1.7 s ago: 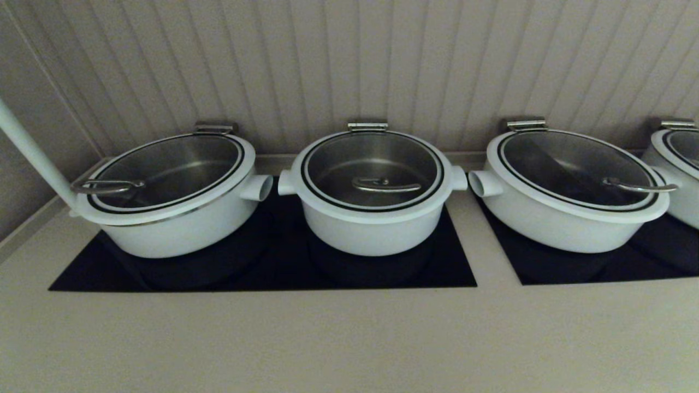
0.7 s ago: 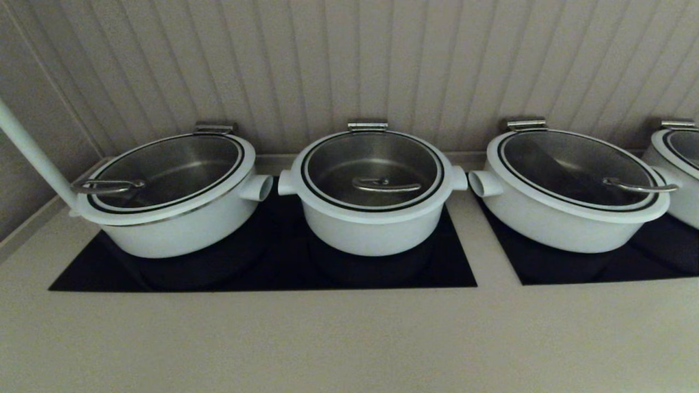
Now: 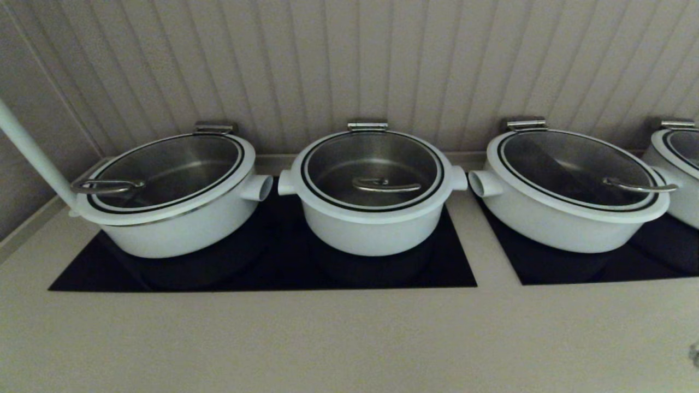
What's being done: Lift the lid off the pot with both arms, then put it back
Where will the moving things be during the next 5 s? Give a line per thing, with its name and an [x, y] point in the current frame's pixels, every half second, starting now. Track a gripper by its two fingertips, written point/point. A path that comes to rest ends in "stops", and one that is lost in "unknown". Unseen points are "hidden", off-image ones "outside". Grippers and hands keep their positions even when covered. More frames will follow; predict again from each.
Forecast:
robot's right gripper: [675, 346]/[672, 341] [561, 314]/[561, 311] [508, 262]/[509, 261] [457, 243]/[458, 242] [431, 217]/[432, 215] [413, 206]/[414, 205] [399, 204]/[400, 203] [396, 195]/[398, 194] [393, 185]/[394, 184] [396, 178]/[397, 177] [400, 160]/[402, 159]

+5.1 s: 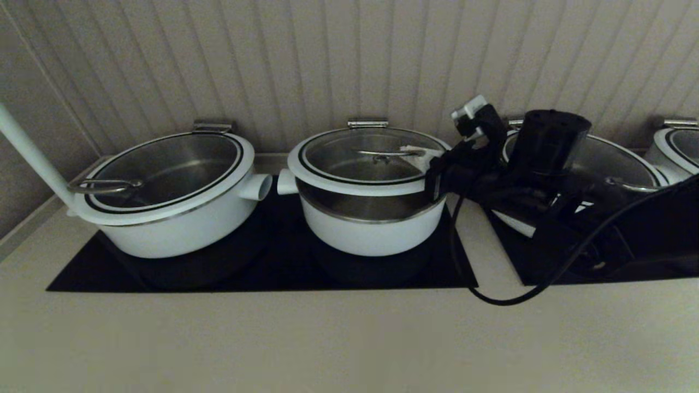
robot's left gripper: outside outside outside [19, 387]/[21, 390] [106, 317]/[108, 319] [211, 274]/[212, 276] [266, 245]/[267, 246] [303, 216]/[305, 217] [322, 204]/[324, 205] [325, 184]/[326, 185] [326, 178]/[328, 178]
robot's right gripper: [401, 155]/[403, 154] [401, 150]/[402, 149] [401, 151]/[402, 150] [401, 149]/[403, 148] [400, 142]/[401, 141] [396, 137]/[397, 136] [392, 137]/[393, 136] stops

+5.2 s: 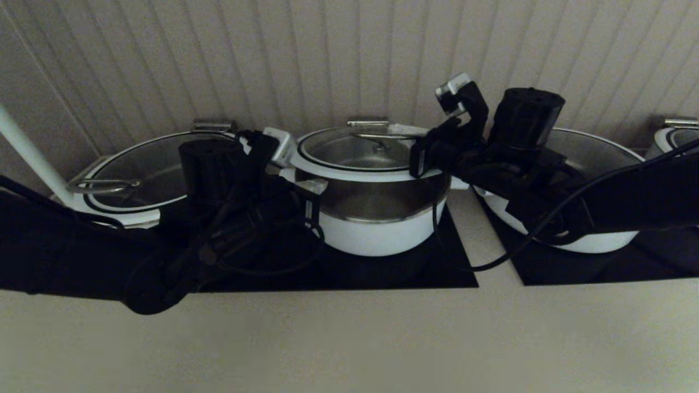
robot's right gripper: [390, 133]/[392, 132] [397, 142]/[398, 141] [404, 150]/[406, 149] [415, 155]/[416, 154] [426, 157]/[427, 156] [449, 175]/[451, 173] [469, 212]/[470, 211] [461, 246]/[462, 245] [441, 242]/[442, 241] [436, 225]/[437, 224] [424, 208]/[425, 207]

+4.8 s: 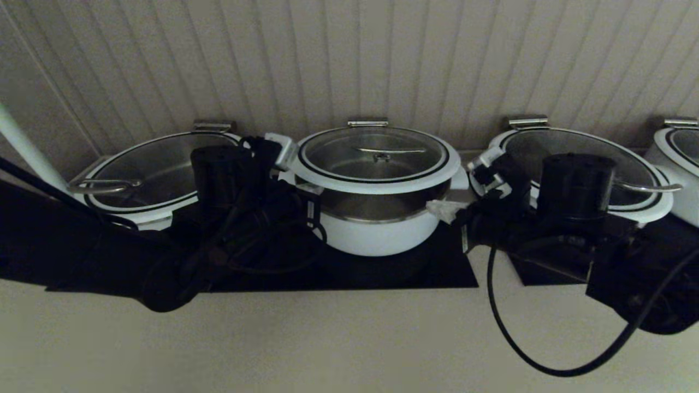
robot's right gripper: [428, 210]/[430, 209] [419, 194]/[420, 193] [416, 188]/[417, 187] [421, 178]/[422, 177] [433, 181]/[435, 180] [443, 176]/[445, 175] [445, 170]/[447, 169] stops

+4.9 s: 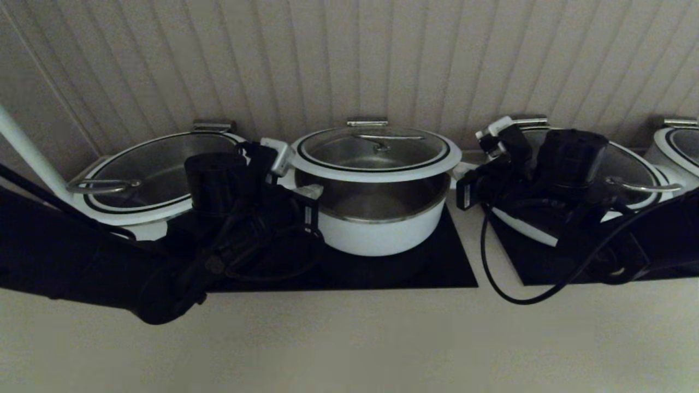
robot's left gripper: [322, 181]/[324, 181] [322, 179]/[323, 179] [319, 183]/[320, 183] [313, 187]/[314, 187] [276, 182]/[277, 182] [199, 192]/[201, 193] [120, 245]/[123, 245] [71, 330]/[74, 330] outside outside outside
robot's right gripper: [443, 167]/[444, 167] [443, 168]/[444, 167] [443, 165]/[444, 164] [442, 158]/[444, 157] [443, 158]/[444, 157] [443, 157]/[444, 156] [443, 156]/[444, 155] stops

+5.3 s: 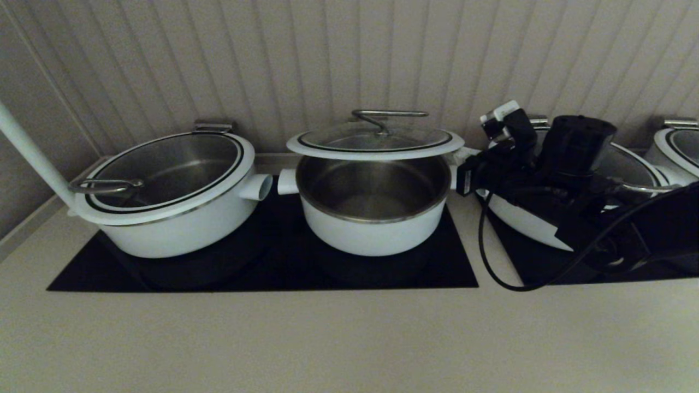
glass pot lid with white rim and metal handle: [376, 140] [376, 138] [375, 128] [375, 115] [375, 112] [376, 108] [376, 94] [375, 86] [375, 77] [375, 71] [374, 65]
robot's right gripper: [445, 151]/[447, 150] [446, 149]/[447, 148] [447, 136]/[448, 136] [448, 121]/[449, 120] [450, 116]/[452, 115] [454, 113]/[455, 112] [450, 98]/[452, 97] [450, 89]/[452, 88] [454, 78]/[456, 78] [456, 72]/[458, 71] [456, 61]/[458, 61]

